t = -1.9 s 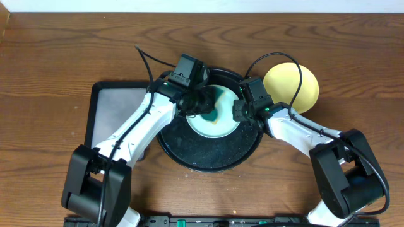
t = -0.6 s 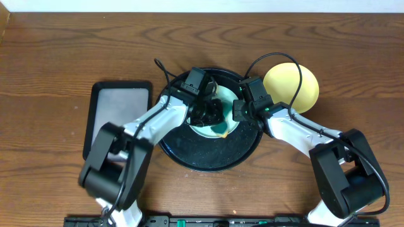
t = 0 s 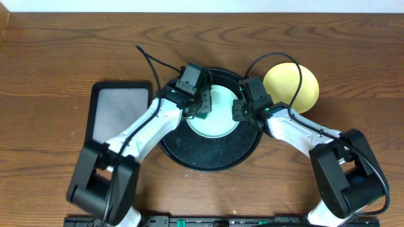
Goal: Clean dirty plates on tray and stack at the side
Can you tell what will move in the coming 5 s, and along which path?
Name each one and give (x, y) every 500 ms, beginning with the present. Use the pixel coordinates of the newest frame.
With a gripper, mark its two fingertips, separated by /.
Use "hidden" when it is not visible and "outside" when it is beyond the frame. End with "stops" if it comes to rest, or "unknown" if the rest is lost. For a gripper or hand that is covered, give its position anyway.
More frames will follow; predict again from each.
mint green plate: (213, 112) (212, 112) (211, 112) (211, 112) (211, 112) (211, 113) (211, 109) (198, 96) (190, 97) (206, 106) (215, 114)
green and yellow sponge: (203, 103) (203, 107) (202, 105) (162, 110) (122, 114) (105, 113) (105, 113) (105, 113) (105, 112) (116, 105) (129, 104)
robot's left gripper: (199, 102)/(201, 102) (209, 111)/(210, 111) (197, 101)/(198, 101) (124, 110)/(125, 110) (99, 116)/(101, 115) (99, 113)/(100, 112) (98, 112)/(100, 111) (98, 112)/(100, 111) (98, 112)/(100, 111) (110, 104)/(111, 104) (131, 102)/(133, 102)
robot's right gripper: (239, 107)/(239, 107) (238, 107)/(238, 107) (233, 107)/(240, 106) (230, 105)/(242, 105) (230, 108)/(243, 107) (235, 106)/(235, 106) (236, 100)/(236, 100) (225, 86)/(225, 86) (213, 86)/(213, 86) (233, 95)/(233, 95) (240, 106)/(240, 106)

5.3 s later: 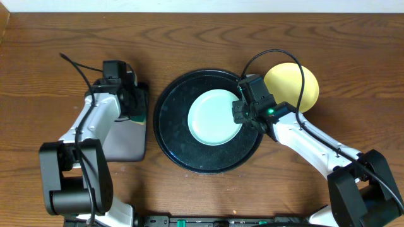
mint green plate: (215, 117) (215, 117) (215, 117) (215, 117) (215, 117) (215, 117) (214, 118) (213, 119) (211, 121) (209, 123) (205, 124)
green and yellow sponge: (137, 106) (141, 108) (136, 111) (133, 116) (135, 121) (137, 127) hidden hidden hidden hidden hidden
robot's left gripper: (138, 107)/(139, 107) (145, 107)/(146, 107) (135, 110)/(137, 110) (132, 115)/(133, 115) (135, 120)/(136, 120) (139, 127)/(140, 127) (148, 127)/(149, 127) (139, 118)/(140, 118) (92, 112)/(94, 112) (92, 115)/(94, 114) (88, 116)/(90, 115)
robot's right gripper: (240, 106)/(240, 106) (240, 106)/(240, 106) (240, 106)/(240, 106) (240, 106)/(240, 106) (240, 106)/(240, 106) (240, 106)/(240, 106) (240, 107)/(240, 107) (240, 107)/(240, 107) (236, 111)/(236, 111) (236, 113)/(236, 113) (229, 116)/(229, 116)

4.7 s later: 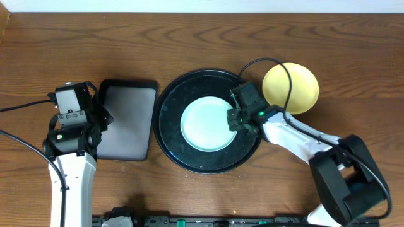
mint green plate: (208, 124) (203, 124) (201, 125) (182, 97) (159, 89) (129, 71) (117, 78) (113, 68) (114, 66) (138, 76) (151, 87)
robot's right gripper: (234, 117)/(234, 117) (226, 120)/(233, 119) (227, 119)/(227, 119) (209, 91)/(209, 91) (181, 81)/(181, 81) (158, 60)/(158, 60) (136, 62)/(136, 62) (123, 56)/(123, 56) (125, 56)/(125, 56) (158, 61)/(158, 61) (178, 71)/(178, 71)

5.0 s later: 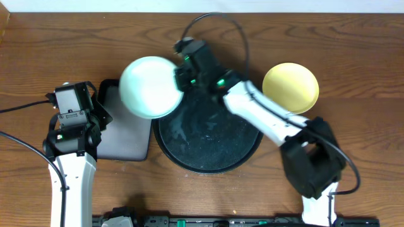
mint green plate: (151, 87) (212, 86) (273, 85) (289, 87) stops
robot's right gripper: (178, 71)/(178, 71) (249, 76)/(249, 76) (306, 86)/(306, 86) (313, 89)/(326, 96) (291, 103)/(310, 110) (250, 110)/(265, 109) (200, 143)/(213, 134) (182, 164)/(188, 152) (180, 167)/(184, 159) (177, 173)/(182, 165) (181, 172)/(185, 166)

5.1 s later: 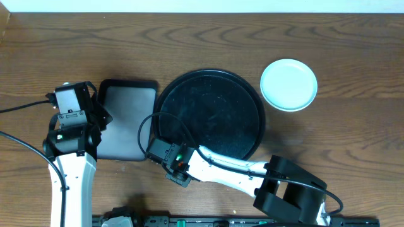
green and yellow sponge: hidden hidden hidden hidden (112, 106) (123, 112) (132, 117) stops
robot's left gripper: (88, 115)/(89, 114) (88, 115)/(89, 114) (88, 115)/(89, 114) (88, 115)/(89, 114) (98, 109)/(99, 109) (121, 106)/(122, 105) (123, 109)/(124, 109) (123, 118)/(139, 115) (126, 103)/(146, 101) stops
robot's right gripper: (182, 171)/(184, 166) (183, 169)/(184, 167) (181, 170)/(182, 168) (171, 178)/(178, 164) (192, 131)/(207, 118) (223, 111)/(251, 101) stops

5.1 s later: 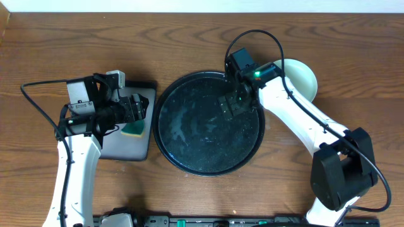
robot's right gripper: (226, 112)/(253, 102) (226, 108)/(254, 98) (234, 95)/(268, 82) (267, 108)/(308, 90) (342, 162)/(392, 138) (349, 193)/(400, 186) (329, 207)/(374, 208) (342, 178)/(393, 181) (341, 142)/(396, 140) (326, 126)/(377, 121) (311, 122)/(355, 117)

